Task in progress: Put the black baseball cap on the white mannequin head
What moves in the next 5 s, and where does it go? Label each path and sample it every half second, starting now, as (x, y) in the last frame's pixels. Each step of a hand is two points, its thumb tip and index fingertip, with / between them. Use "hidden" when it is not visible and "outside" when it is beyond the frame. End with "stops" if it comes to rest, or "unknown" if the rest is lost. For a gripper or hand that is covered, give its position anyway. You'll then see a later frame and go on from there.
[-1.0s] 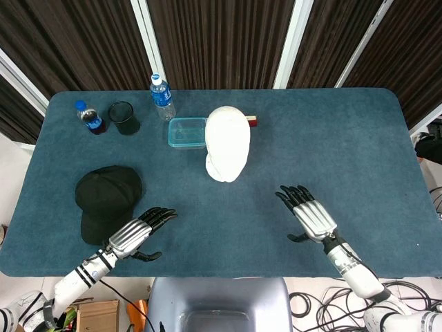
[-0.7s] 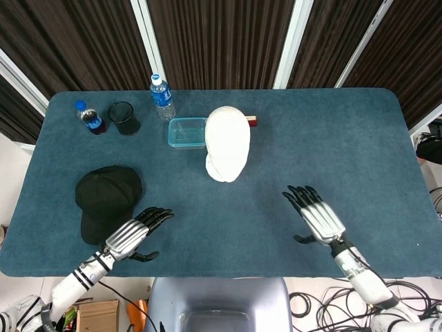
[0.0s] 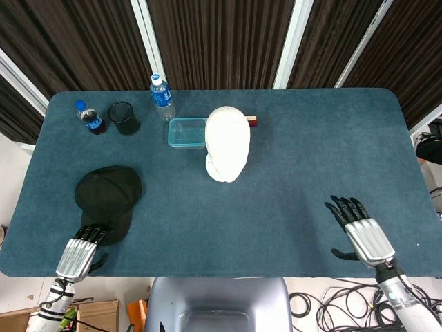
black baseball cap: (108, 203) (108, 203) (108, 202) (110, 199) (111, 186) (102, 163) (137, 121) (191, 101) (218, 120) (227, 138) (228, 145)
left robot hand: (107, 254)/(110, 229) (103, 249)/(102, 228) (101, 243)/(105, 224) (107, 234)/(110, 220) (104, 220)/(103, 210) (90, 205)/(88, 194) (119, 172)/(118, 157) (176, 140)/(180, 128) (205, 156)/(211, 145) (218, 173)/(226, 160) (192, 186)/(203, 160)
right robot hand: (331, 250)/(325, 203) (344, 248)/(343, 199) (346, 249)/(345, 201) (348, 250)/(347, 201) (349, 250)/(349, 202) (349, 250)/(349, 202) (349, 250)/(349, 201) (354, 246)/(356, 198) (356, 246)/(359, 197) stops

